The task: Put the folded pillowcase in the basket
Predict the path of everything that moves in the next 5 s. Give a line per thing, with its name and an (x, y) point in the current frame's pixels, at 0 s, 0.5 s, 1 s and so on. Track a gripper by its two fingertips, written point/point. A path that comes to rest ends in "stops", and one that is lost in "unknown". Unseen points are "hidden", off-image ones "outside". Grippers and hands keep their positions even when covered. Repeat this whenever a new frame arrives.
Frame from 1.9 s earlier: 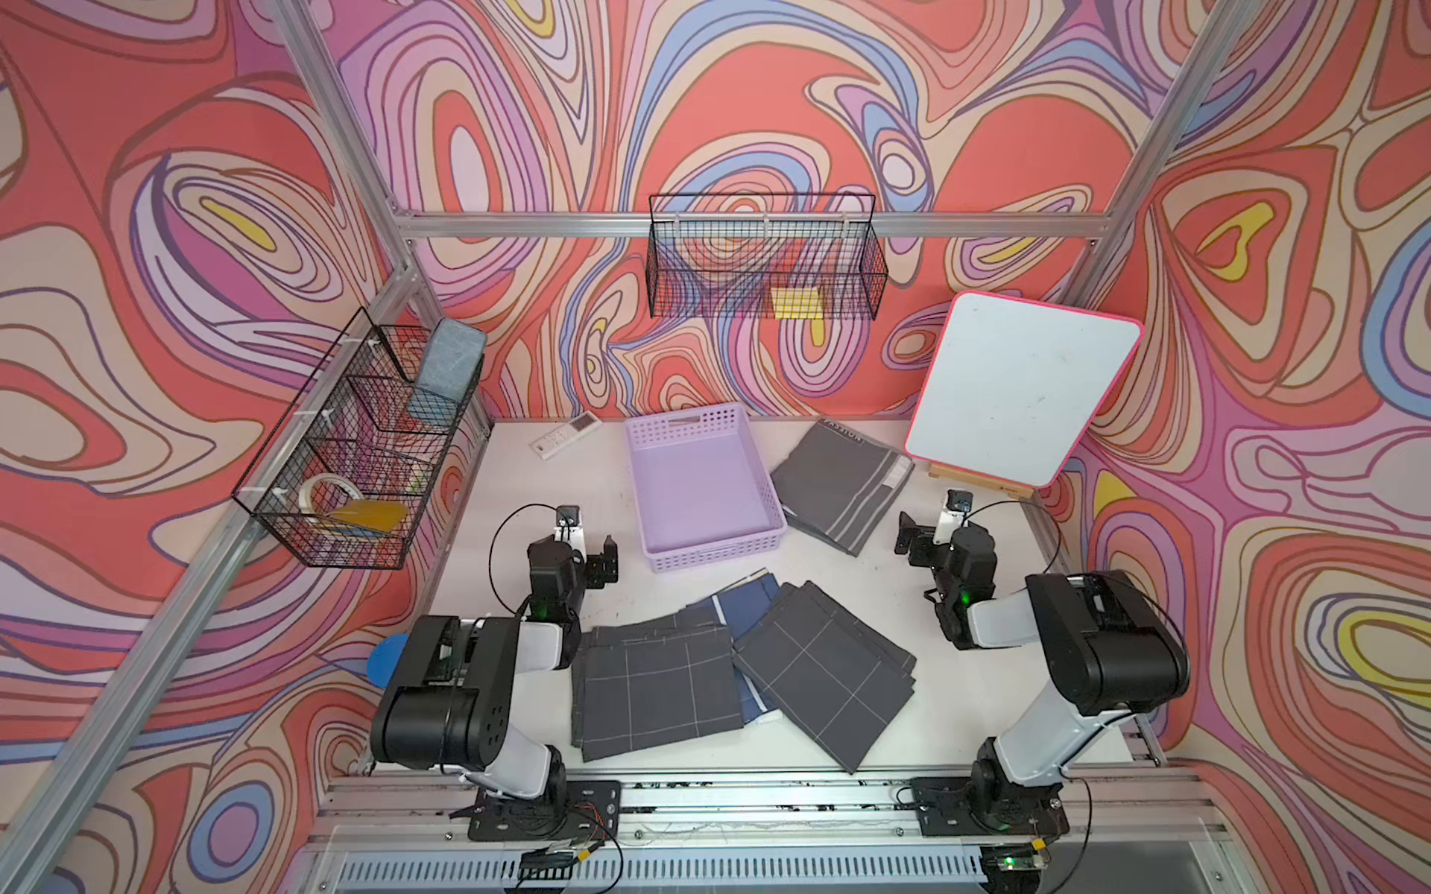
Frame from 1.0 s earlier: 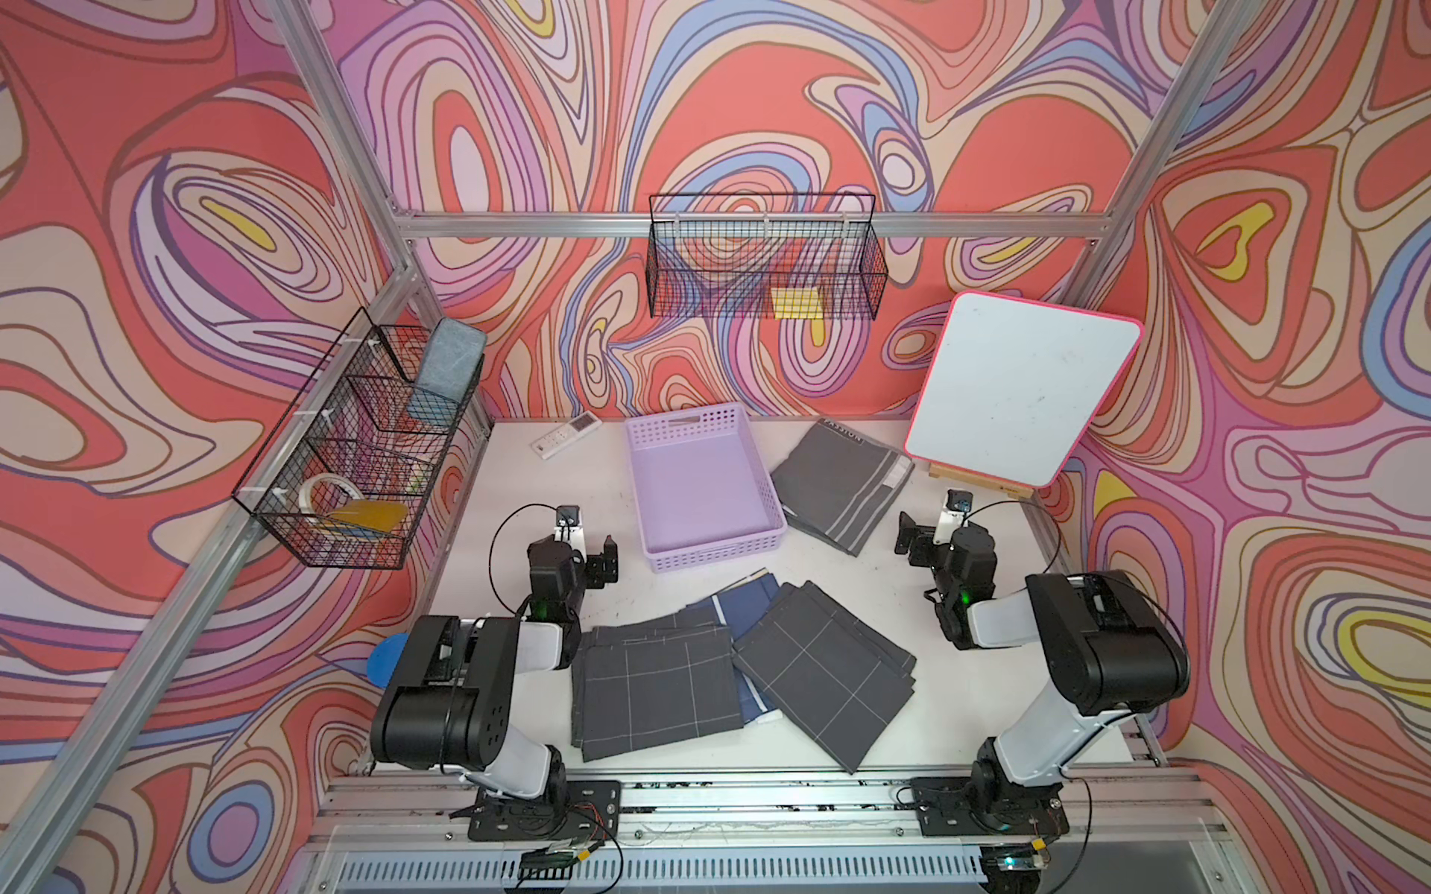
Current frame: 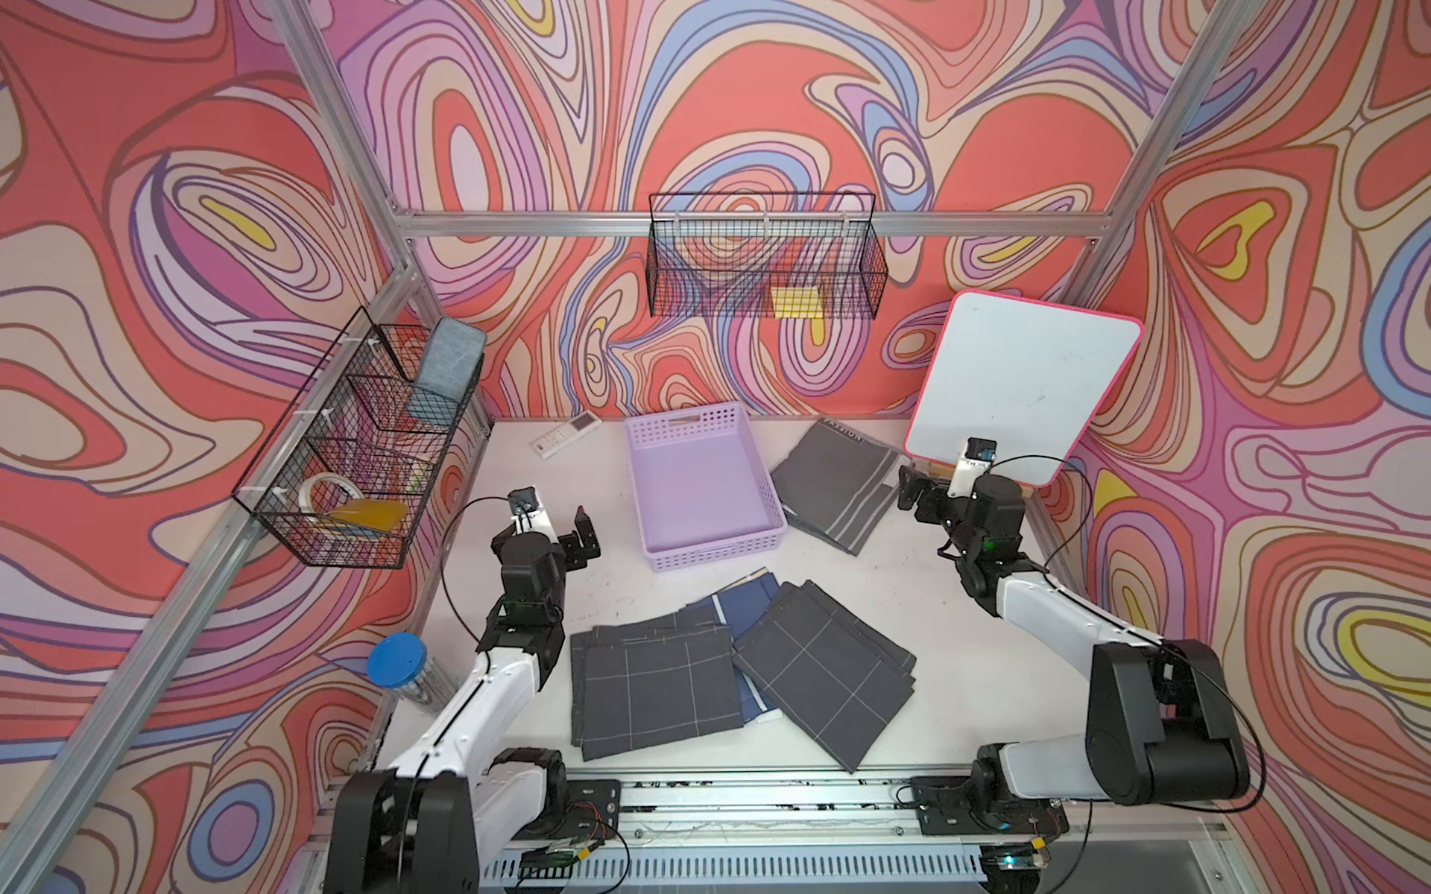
robot's left gripper: (522, 523)/(581, 510) (541, 540)/(594, 519) (604, 546)/(652, 531) (642, 536)/(689, 526) (638, 544)/(686, 533) (669, 553)/(716, 546) (669, 567)/(718, 561) (649, 567)/(701, 561) (645, 574)/(697, 569) (640, 575)/(693, 569) (631, 578)/(685, 573)
robot's right gripper: (903, 471)/(954, 478) (782, 488)/(824, 489) (772, 515)/(812, 520) (773, 525)/(813, 533) (776, 527)/(816, 534) (778, 525)/(818, 534) (774, 529)/(805, 542) (764, 519)/(788, 530) (768, 517)/(785, 522) (769, 496)/(785, 499) (771, 484)/(797, 488)

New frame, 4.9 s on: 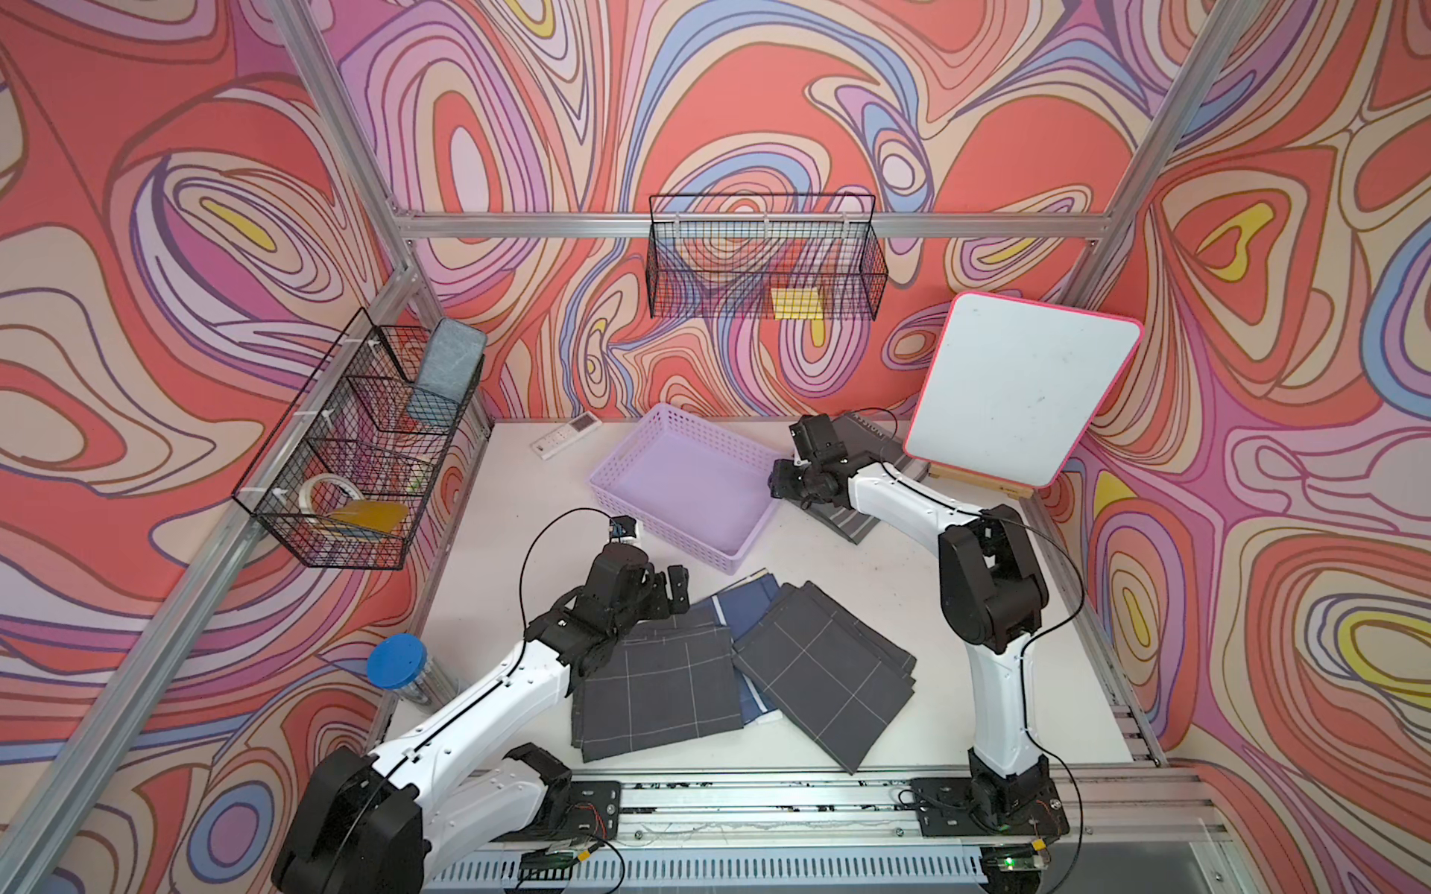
robot's left gripper: (632, 578)/(686, 573) (629, 579)/(684, 575) (628, 576)/(683, 572) (626, 577)/(681, 573) (625, 580)/(680, 575) (669, 581)/(719, 587) (745, 590)/(788, 606) (759, 606)/(793, 618) (770, 621)/(797, 632) (778, 629)/(795, 637) (787, 634)/(790, 635)
robot's right gripper: (771, 482)/(797, 486) (762, 506)/(781, 512) (762, 496)/(772, 498) (765, 474)/(770, 475) (775, 466)/(797, 468) (798, 463)/(836, 467) (854, 534)/(895, 540) (874, 585)/(915, 594) stops

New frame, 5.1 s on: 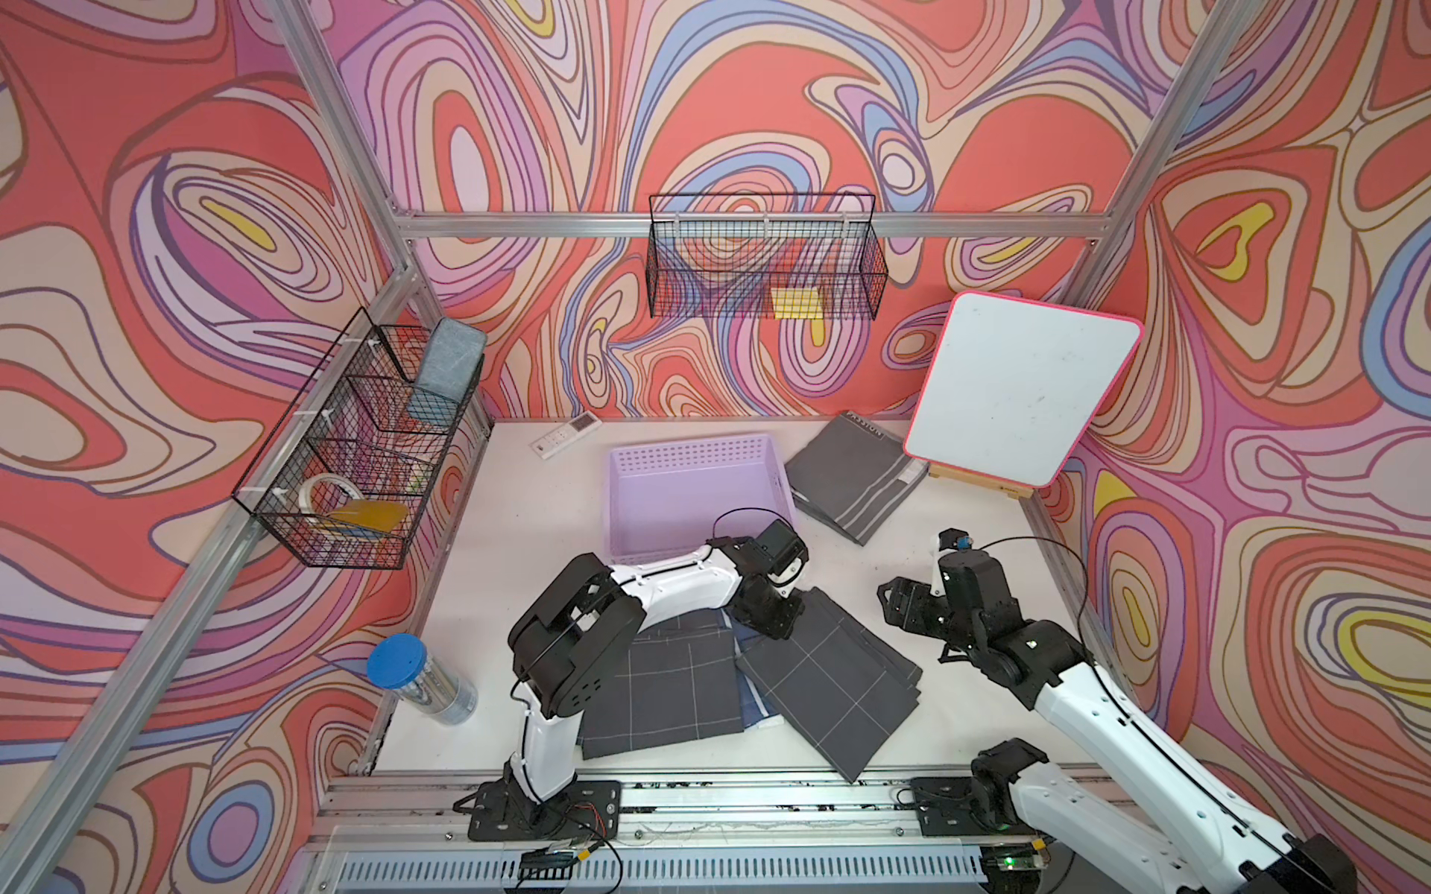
dark grey checked pillowcase: (830, 679) (806, 646) (793, 633) (791, 633) (789, 630) (789, 626) (796, 606) (790, 563) (781, 535) (801, 574) (821, 628)
robot's left gripper: (788, 632)/(791, 633) (763, 604)/(766, 604) (738, 608)/(741, 608) (737, 608)/(740, 608) (736, 608)/(739, 608) (737, 609)/(740, 609) (746, 591)/(750, 591) (739, 563)/(742, 564) (713, 519)/(716, 519) (739, 565)/(742, 565) (774, 615)/(777, 616)
robot's right gripper: (882, 591)/(924, 601) (878, 595)/(919, 606) (854, 607)/(886, 618) (845, 614)/(874, 623) (834, 601)/(851, 608) (838, 603)/(840, 604) (856, 569)/(858, 570) (852, 528)/(854, 529) (829, 486)/(831, 487) (855, 536)/(858, 537) (884, 598)/(887, 599)

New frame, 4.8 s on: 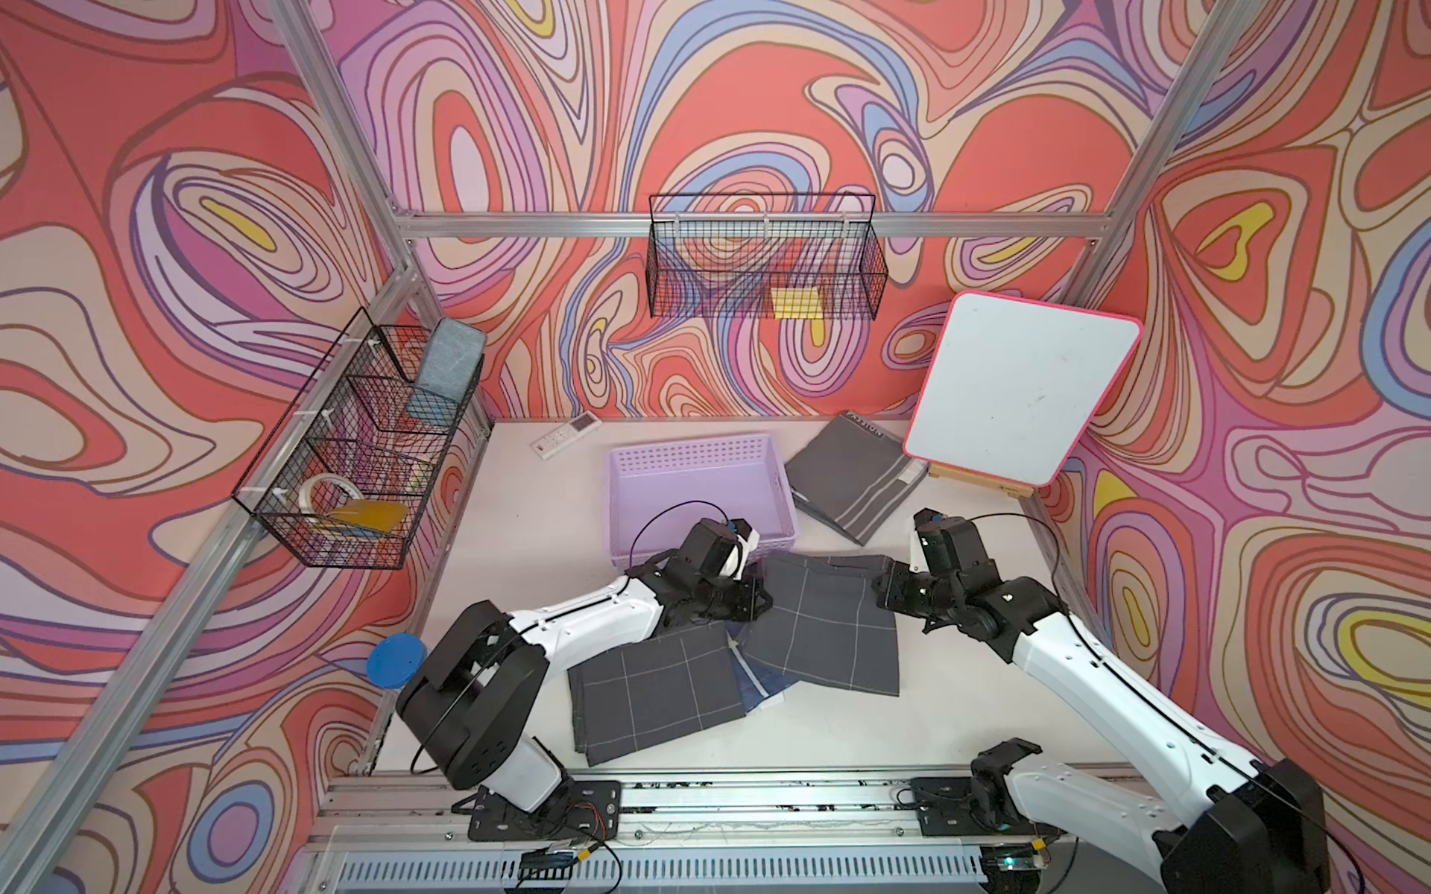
dark grey checked pillowcase: (818, 621) (826, 638) (830, 646) (830, 646) (829, 645) (826, 641) (832, 619) (831, 569) (814, 518) (778, 484) (719, 466)
robot's left gripper: (768, 603)/(771, 603) (777, 625)/(780, 625) (775, 624)/(781, 625) (768, 625)/(786, 626) (769, 620)/(791, 620) (784, 623)/(786, 623) (786, 598)/(790, 598) (784, 551)/(788, 551) (759, 499)/(763, 499) (733, 475)/(737, 476) (676, 460)/(680, 459)
robot's right gripper: (877, 584)/(880, 585) (887, 610)/(890, 611) (871, 613)/(914, 626) (874, 618)/(913, 633) (873, 615)/(896, 625) (874, 618)/(878, 620) (881, 590)/(884, 591) (888, 531)/(891, 533) (869, 480)/(873, 481) (837, 443)/(839, 444) (762, 425)/(765, 426)

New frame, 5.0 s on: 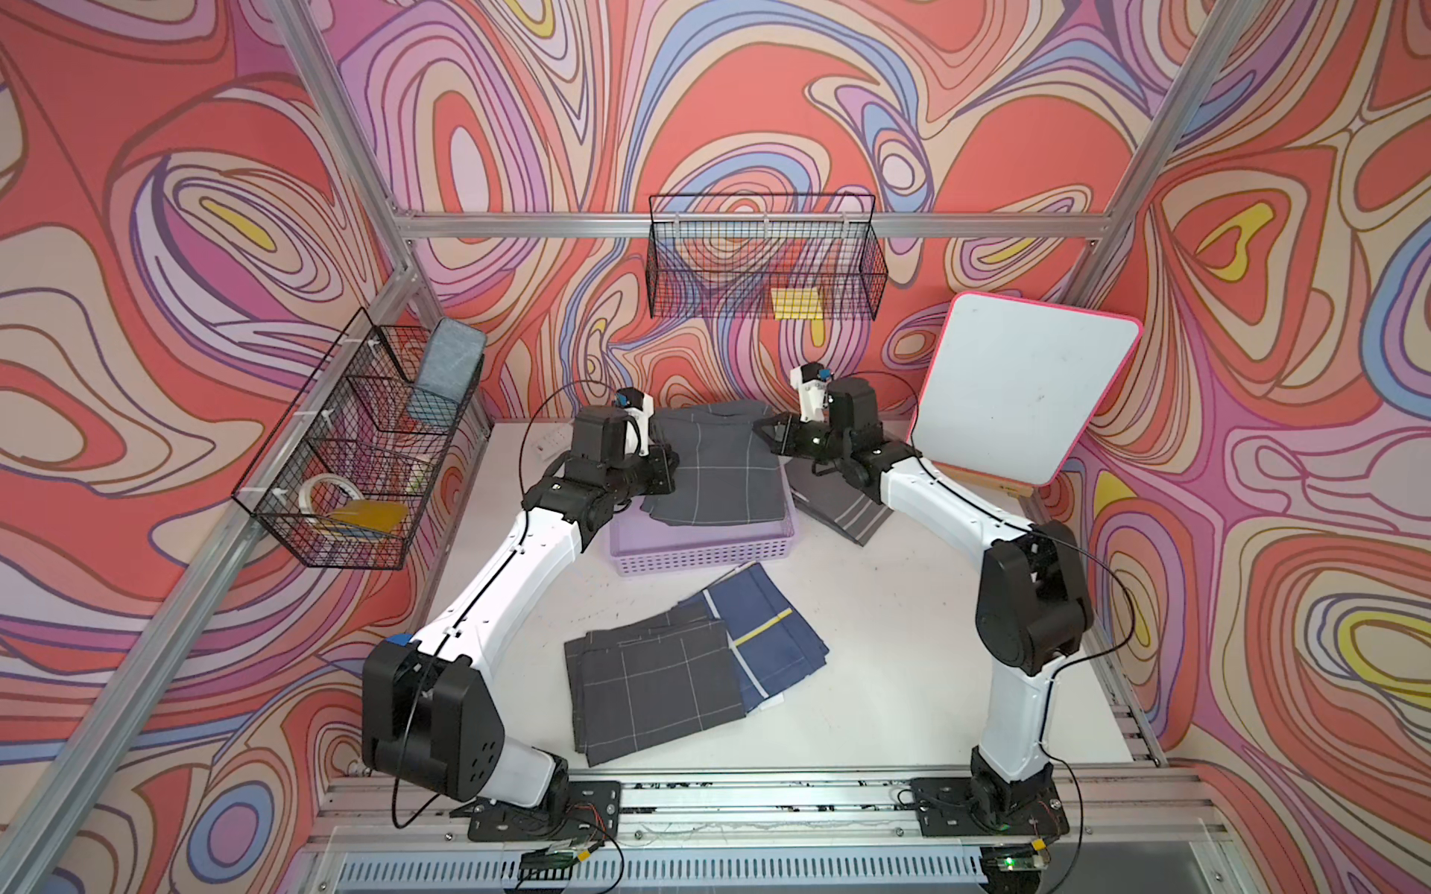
dark grey checked pillowcase: (715, 465) (702, 468) (705, 484) (708, 500) stops
robot's left gripper: (673, 459)/(677, 458) (653, 466)/(656, 465) (659, 486)/(662, 485) (665, 504)/(668, 503) (638, 498)/(680, 486) (611, 530)/(657, 514) (616, 604)/(661, 585) (639, 643)/(686, 627) (641, 658)/(687, 640) stops
robot's right gripper: (758, 425)/(760, 426) (731, 426)/(734, 426) (736, 443)/(738, 443) (743, 461)/(746, 462) (749, 454)/(774, 459) (756, 492)/(784, 493) (722, 603)/(748, 601) (708, 629)/(734, 629) (704, 639)/(725, 640) (694, 642)/(710, 644) (699, 642)/(713, 643)

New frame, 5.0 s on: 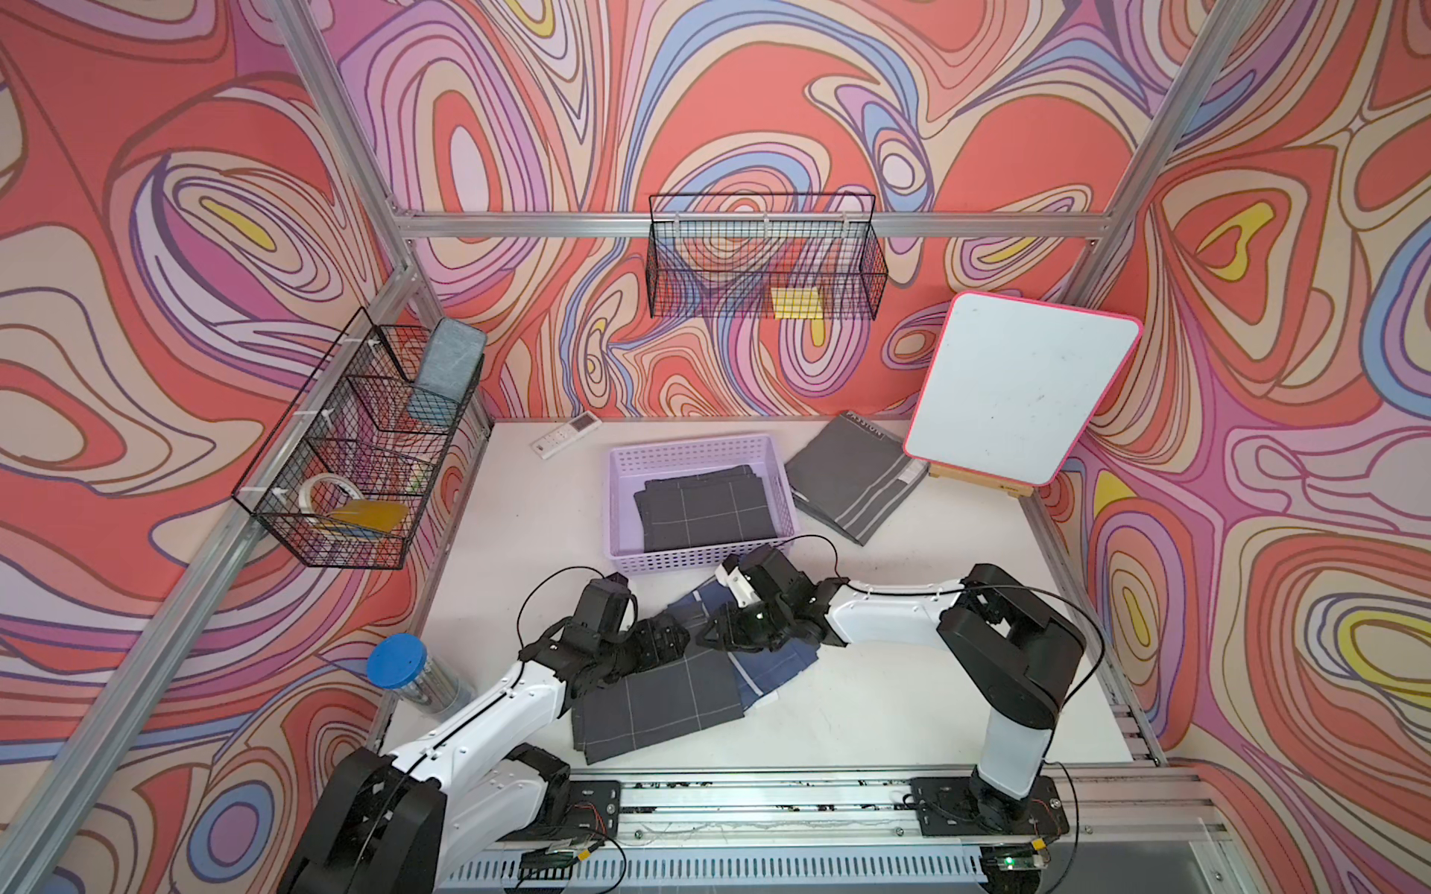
dark grey checked pillowcase: (655, 684) (655, 684) (665, 674) (687, 659) (700, 655) (704, 653) (704, 643) (703, 610) (714, 564) (710, 519) (705, 489)
robot's left gripper: (641, 655)/(687, 637) (640, 655)/(686, 637) (630, 648)/(678, 630) (612, 645)/(663, 627) (619, 662)/(661, 649) (644, 652)/(659, 647) (650, 644)/(653, 644) (648, 602)/(651, 601) (648, 557)/(651, 557) (655, 499)/(658, 498) (648, 471)/(651, 471)
robot's right gripper: (699, 642)/(713, 643) (697, 644)/(708, 644) (707, 635)/(710, 635) (747, 624)/(750, 624) (751, 625)/(753, 626) (751, 626)/(754, 626) (752, 626)/(755, 626) (753, 589)/(756, 589) (770, 533)/(772, 533) (761, 476)/(763, 477) (745, 459)/(748, 459)

